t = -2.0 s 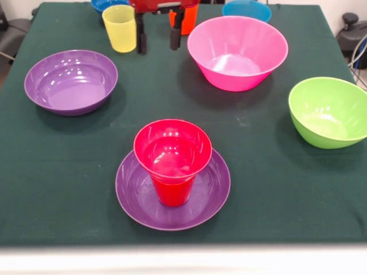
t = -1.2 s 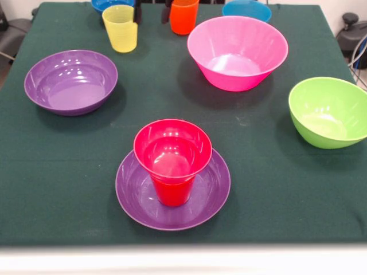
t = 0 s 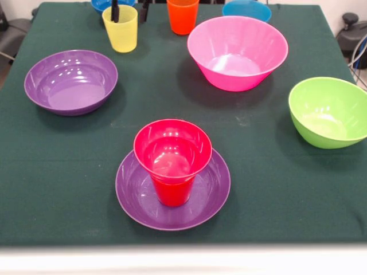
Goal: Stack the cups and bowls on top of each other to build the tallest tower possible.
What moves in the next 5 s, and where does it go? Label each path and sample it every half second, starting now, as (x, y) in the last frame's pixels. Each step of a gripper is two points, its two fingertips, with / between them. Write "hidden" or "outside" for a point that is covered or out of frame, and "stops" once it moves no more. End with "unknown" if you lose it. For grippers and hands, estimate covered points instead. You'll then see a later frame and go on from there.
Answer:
robot gripper: (115, 22)/(143, 22) (117, 24)/(144, 23) (116, 22)/(144, 21) (120, 21)/(148, 20) (132, 24)/(157, 24) (138, 32)/(162, 31) (127, 26)/(152, 25) (114, 10)/(141, 11) (111, 2)/(138, 2) outside (120, 11)/(147, 11)

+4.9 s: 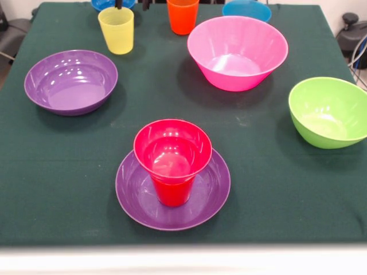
yellow cup: (117, 30) (117, 30) (117, 30) (117, 30) (117, 30) (118, 27) (118, 23) (109, 24) (113, 19) (108, 13) (104, 30)
robot gripper: (118, 9)/(145, 10) (126, 16)/(151, 15) (126, 21)/(150, 20) (124, 21)/(147, 20) (116, 18)/(141, 17) (119, 22)/(143, 23) (127, 24)/(138, 25) (121, 24)/(128, 25) (125, 17)/(131, 18) (122, 12)/(128, 13) (121, 32)/(128, 33)

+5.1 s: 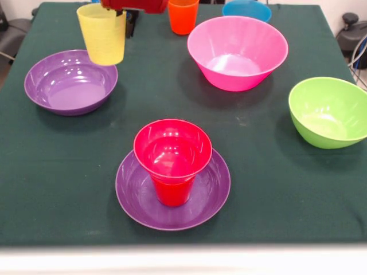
yellow cup: (103, 34) (108, 46) (116, 72) (119, 94) (128, 97) (141, 93) (146, 92) (146, 80) (123, 60) (89, 48) (79, 52)
red bowl: (173, 151) (173, 151) (173, 151) (173, 151) (175, 152) (181, 155) (184, 157) (179, 154) (174, 148) stops
robot gripper: (121, 36)/(128, 37) (128, 50)/(135, 51) (136, 75)/(144, 77) (140, 98)/(147, 99) (149, 101)/(157, 102) (163, 97)/(171, 99) (168, 96)/(175, 98) (168, 83)/(175, 85) (145, 64)/(153, 66) (111, 53)/(119, 54) (102, 58)/(110, 58)

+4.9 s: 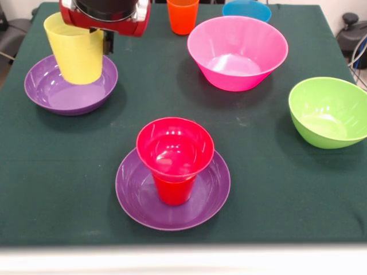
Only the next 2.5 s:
yellow cup: (76, 48) (88, 63) (112, 68) (131, 70) (141, 72) (140, 72)
robot gripper: (99, 53)/(107, 54) (110, 68)/(118, 69) (134, 72)/(142, 73) (152, 74)/(160, 75) (162, 75)/(170, 76) (161, 76)/(169, 77)

